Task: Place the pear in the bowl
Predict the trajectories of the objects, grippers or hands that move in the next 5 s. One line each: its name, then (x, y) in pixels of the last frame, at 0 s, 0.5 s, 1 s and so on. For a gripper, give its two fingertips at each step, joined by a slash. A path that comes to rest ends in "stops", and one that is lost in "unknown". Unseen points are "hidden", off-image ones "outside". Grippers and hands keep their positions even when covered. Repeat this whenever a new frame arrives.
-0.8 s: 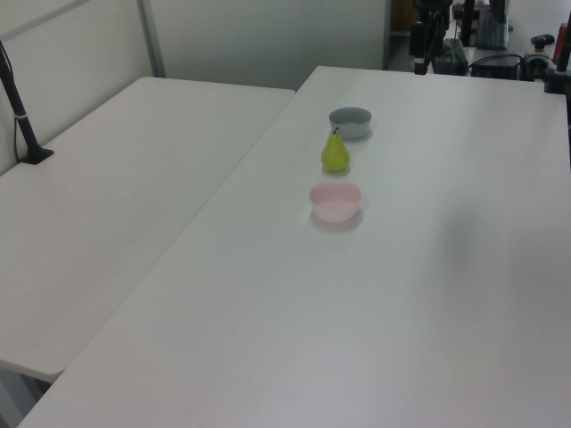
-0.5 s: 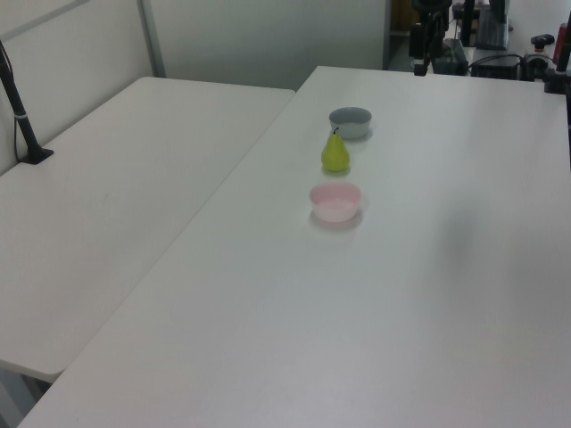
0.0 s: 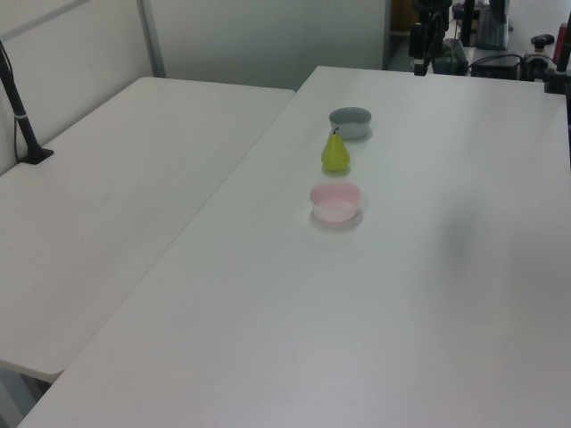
green pear: (335, 154) (335, 154) (335, 154) (335, 154) (335, 154) (335, 154) (335, 154) (335, 154) (332, 137) (338, 109) (342, 123)
gripper: (436, 58)/(420, 75) (421, 57)/(409, 75) (395, 72)/(383, 90) (365, 106)/(353, 125) (345, 128)/(333, 147) (339, 132)/(326, 150) (338, 143)/(325, 161) (340, 150)/(328, 166) (336, 141)/(323, 156) (344, 102)/(329, 116) (345, 118)/(330, 132)

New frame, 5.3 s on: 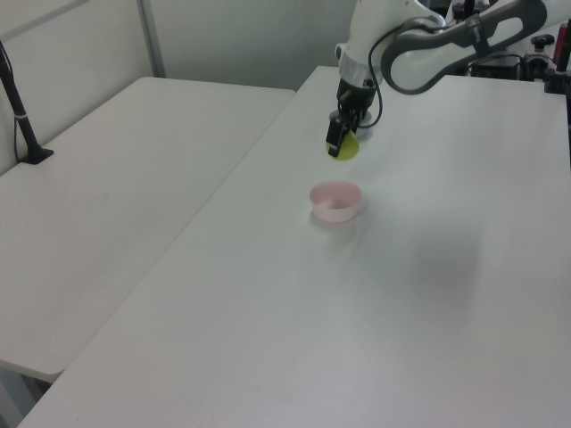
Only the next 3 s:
green pear: (343, 142) (339, 161) (336, 174) (337, 187) (337, 192) stops
gripper: (348, 139)/(333, 155) (344, 159)/(329, 175) (340, 172)/(326, 189) (341, 185)/(328, 202) (339, 186)/(325, 204) (337, 181)/(322, 200) (357, 141)/(340, 160)

